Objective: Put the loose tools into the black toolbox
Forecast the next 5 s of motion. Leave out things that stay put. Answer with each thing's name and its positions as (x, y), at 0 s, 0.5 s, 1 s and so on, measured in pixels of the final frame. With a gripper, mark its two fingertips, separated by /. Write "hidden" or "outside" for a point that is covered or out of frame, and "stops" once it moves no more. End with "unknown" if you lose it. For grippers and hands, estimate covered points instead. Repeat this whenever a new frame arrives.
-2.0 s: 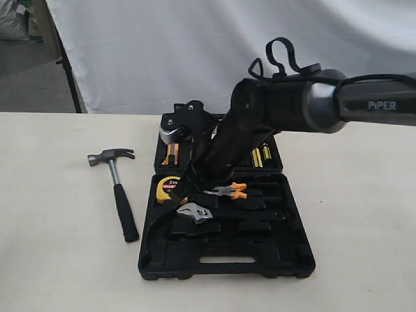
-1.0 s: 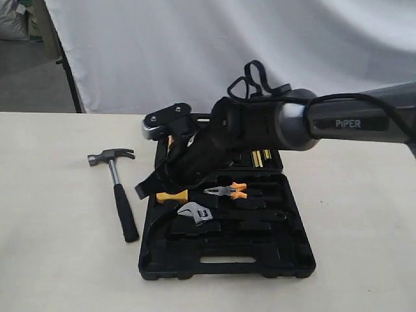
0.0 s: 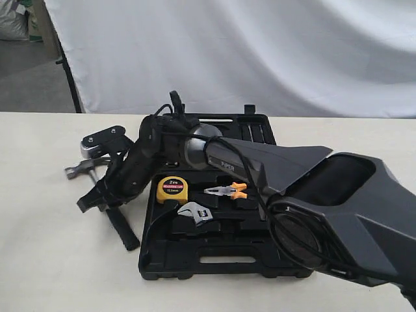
claw hammer with black handle: (107, 203) (63, 273) (68, 299) (71, 301) (74, 302) (81, 304) (118, 290) (186, 251) (238, 221) (226, 228) (220, 236)
robot's right gripper: (100, 209)/(115, 200) (52, 300)/(64, 291) outside/(93, 311) outside/(107, 299) (33, 283)/(62, 254) (30, 305)/(49, 278) (47, 300)/(54, 289) (116, 199)/(123, 189) (195, 220)/(197, 211) (182, 230)/(184, 221) (175, 244)/(175, 234)

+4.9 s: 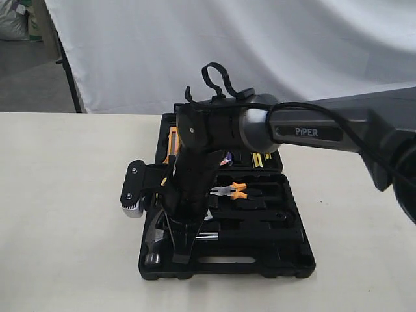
robot's right gripper: (174, 244)/(175, 234) (176, 243)/(177, 234) (176, 256)/(178, 224) (181, 222)/(186, 190) (212, 216)/(212, 215) (220, 238)/(220, 238) (218, 237)/(218, 237) (214, 171)/(214, 171) (295, 166)/(295, 166) (365, 208)/(365, 208) (389, 250)/(389, 250)

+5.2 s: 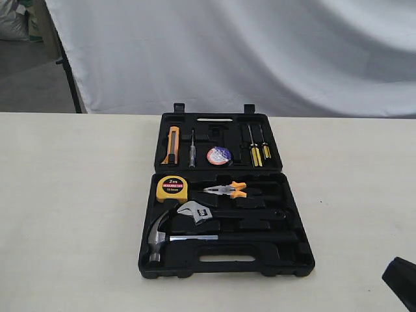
robot's right gripper: (397, 262)/(397, 262) (408, 260)/(408, 260) outside stops

